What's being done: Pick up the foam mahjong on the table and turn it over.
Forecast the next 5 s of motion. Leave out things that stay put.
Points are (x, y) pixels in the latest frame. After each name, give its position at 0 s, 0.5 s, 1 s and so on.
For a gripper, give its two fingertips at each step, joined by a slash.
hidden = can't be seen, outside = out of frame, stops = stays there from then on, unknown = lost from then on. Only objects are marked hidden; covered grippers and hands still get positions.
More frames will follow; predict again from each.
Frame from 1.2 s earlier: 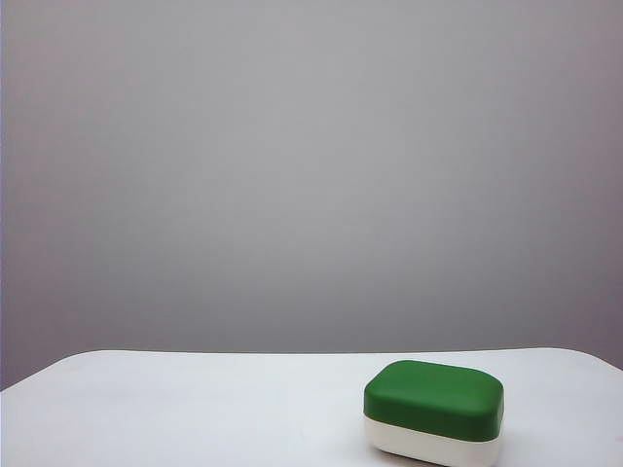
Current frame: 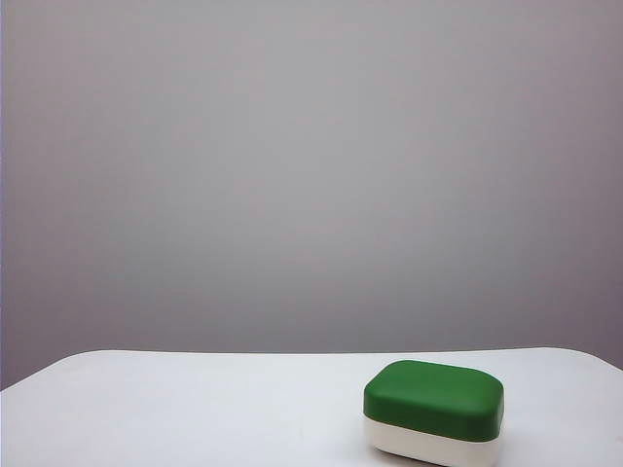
green and white foam mahjong tile: (433, 413) (433, 413) (433, 413) (433, 413) (435, 410) (424, 371) (455, 366) (450, 367) (396, 381) (364, 406) (356, 418)
robot's left gripper: outside outside (72, 133)/(73, 132) (137, 133)/(146, 133) (145, 128)/(154, 127) (144, 131)/(153, 130) (143, 131)/(152, 131) (143, 136)/(152, 136) (141, 142)/(150, 141) (139, 147)/(148, 146) (125, 166)/(126, 166)
robot's right gripper: outside (582, 160)/(583, 160) (485, 302)/(541, 328) (453, 351)/(536, 412) (440, 370)/(489, 410) (441, 345)/(446, 348) (468, 302)/(472, 300) (446, 335)/(449, 331) (343, 343)/(364, 340) (273, 339)/(298, 350) (353, 234)/(357, 236)

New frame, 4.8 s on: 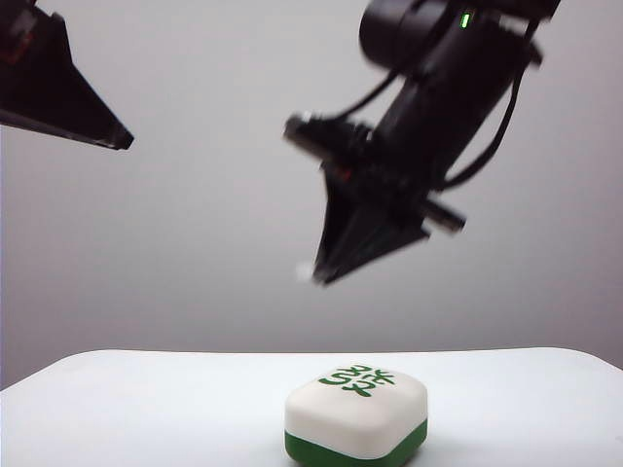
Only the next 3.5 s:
robot's left gripper: (136, 149)/(145, 149) (87, 133)/(88, 133) (34, 127)/(36, 127) outside outside outside outside outside
robot's right gripper: (301, 280)/(307, 283) (473, 206)/(477, 208) outside outside outside outside outside outside

